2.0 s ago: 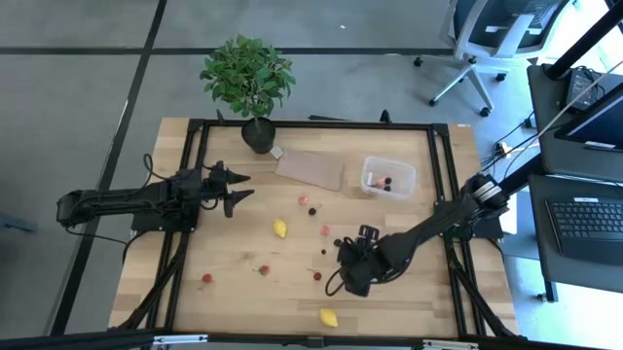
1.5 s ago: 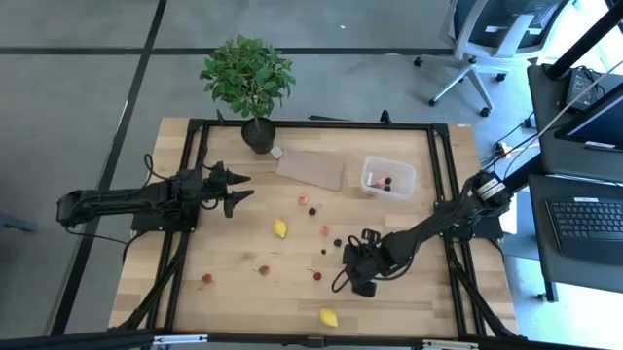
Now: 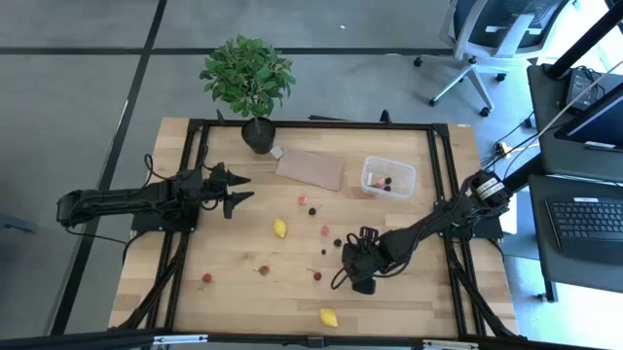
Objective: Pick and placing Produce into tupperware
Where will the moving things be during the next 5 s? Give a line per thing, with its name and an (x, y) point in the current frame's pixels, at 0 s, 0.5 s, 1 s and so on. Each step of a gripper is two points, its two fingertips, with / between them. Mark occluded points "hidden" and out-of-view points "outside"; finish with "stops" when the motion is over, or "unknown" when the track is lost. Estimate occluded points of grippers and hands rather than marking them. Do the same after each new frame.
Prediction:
robot's right gripper: (353, 269)/(355, 254) (351, 265)/(352, 253) (350, 265)/(351, 255) (351, 263)/(352, 256) (357, 255)/(358, 252) (378, 196)/(381, 195) (382, 174)/(385, 173) (379, 179)/(383, 177) (375, 181)/(388, 176) (367, 181)/(381, 173) (334, 220)/(338, 204)

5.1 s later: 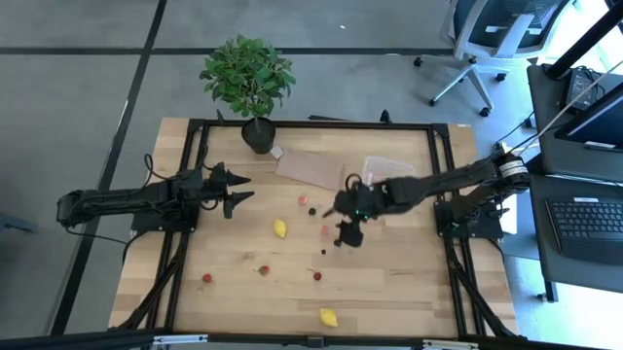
robot's right gripper: (336, 227)/(340, 211) (335, 240)/(336, 223) (337, 241)/(335, 224) (337, 254)/(333, 238) (336, 252)/(334, 240) (337, 247)/(338, 240) (372, 187)/(378, 184) (387, 179)/(394, 177) (385, 184)/(393, 181) (375, 180)/(389, 174) (324, 191)/(330, 176)

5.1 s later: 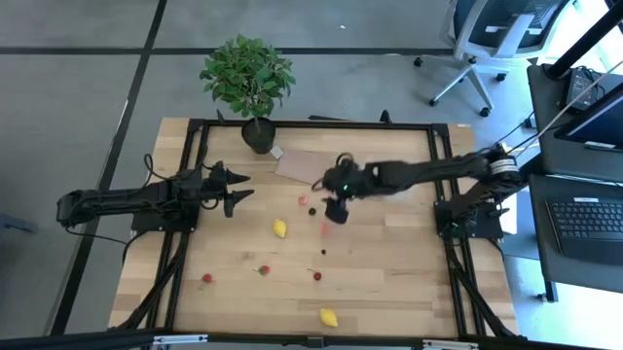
robot's right gripper: (322, 201)/(327, 186) (322, 235)/(325, 220) (331, 235)/(333, 223) (331, 235)/(332, 224) (336, 231)/(335, 219) (339, 232)/(338, 221) (341, 231)/(340, 220) (343, 226)/(343, 223) (366, 184)/(368, 182) (385, 179)/(388, 178) (387, 185)/(395, 181)

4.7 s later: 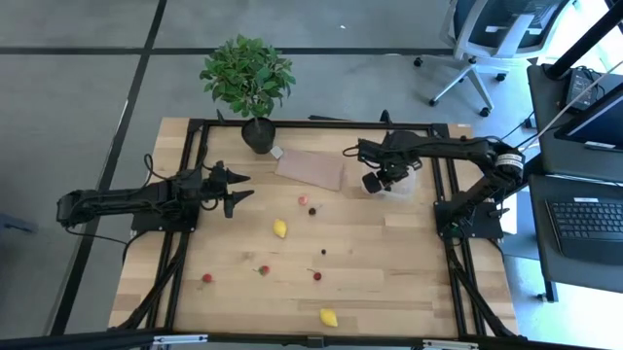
robot's right gripper: (388, 183)/(393, 181) (385, 185)/(396, 179) (329, 195)/(336, 182) (322, 241)/(324, 226) (318, 254)/(320, 239) (320, 258)/(321, 244) (321, 253)/(322, 247) (323, 231)/(324, 228) (382, 181)/(385, 180) (390, 181)/(392, 181) (388, 183)/(394, 181)

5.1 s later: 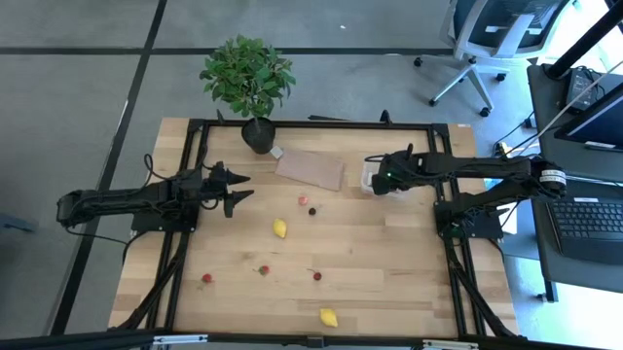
red cherry: (317, 276) (317, 276) (317, 276) (317, 276) (317, 276) (316, 274) (316, 274) (316, 274) (317, 271) (328, 253) hidden
robot's right gripper: (388, 183)/(395, 181) (379, 176)/(390, 173) (344, 174)/(350, 164) (319, 256)/(318, 241) (316, 278)/(315, 264) (316, 280)/(314, 267) (316, 280)/(314, 267) (314, 284)/(312, 271) (312, 279)/(312, 274) (336, 232)/(338, 228) (384, 184)/(388, 183)

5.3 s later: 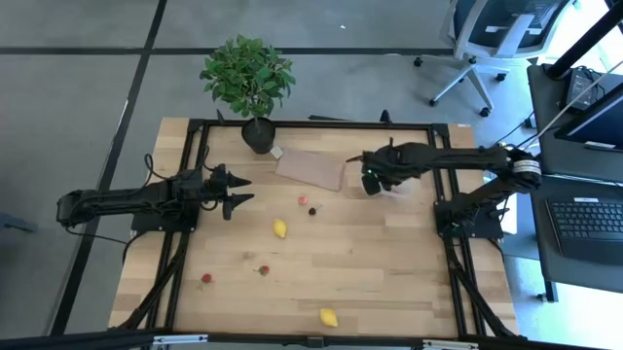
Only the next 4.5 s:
robot's right gripper: (386, 179)/(390, 177) (382, 181)/(391, 177) (365, 182)/(377, 171) (338, 249)/(342, 232) (319, 309)/(322, 292) (302, 324)/(307, 310) (324, 316)/(332, 304) (338, 303)/(347, 290) (330, 309)/(338, 297) (328, 312)/(339, 294)

